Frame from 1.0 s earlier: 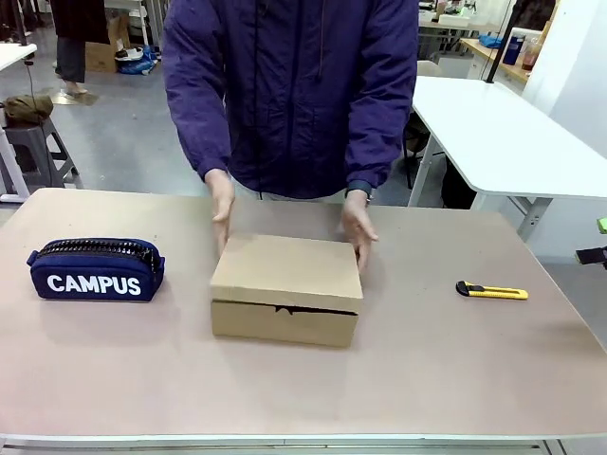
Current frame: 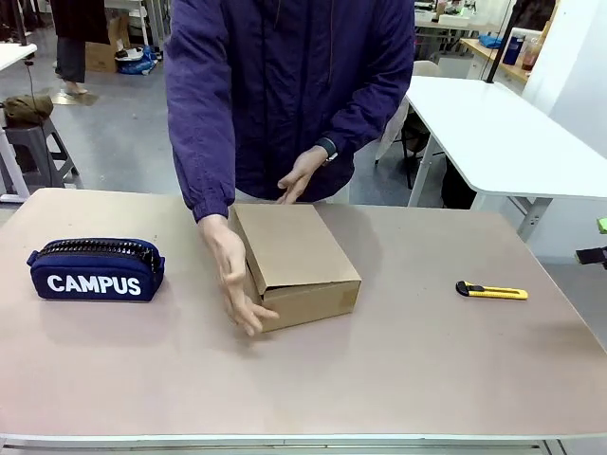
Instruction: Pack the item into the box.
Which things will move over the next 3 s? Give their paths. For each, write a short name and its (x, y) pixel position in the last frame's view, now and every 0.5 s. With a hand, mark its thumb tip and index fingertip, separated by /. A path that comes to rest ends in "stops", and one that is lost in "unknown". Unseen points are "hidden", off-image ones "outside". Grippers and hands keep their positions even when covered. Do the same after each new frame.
brown cardboard box: (293, 266) (305, 264) stops
hand on the left: (278, 316)/(260, 331) (232, 192)/(234, 241) (249, 204)/(255, 215) (250, 209)/(257, 221) (255, 214)/(259, 225) (254, 193)/(250, 199) (241, 155)/(235, 157)
hand on the right: (280, 186)/(285, 206) (386, 218)/(366, 239) (347, 209)/(340, 227) (342, 215)/(336, 232) (335, 218)/(335, 234) (324, 196)/(329, 210) (325, 167)/(326, 176)

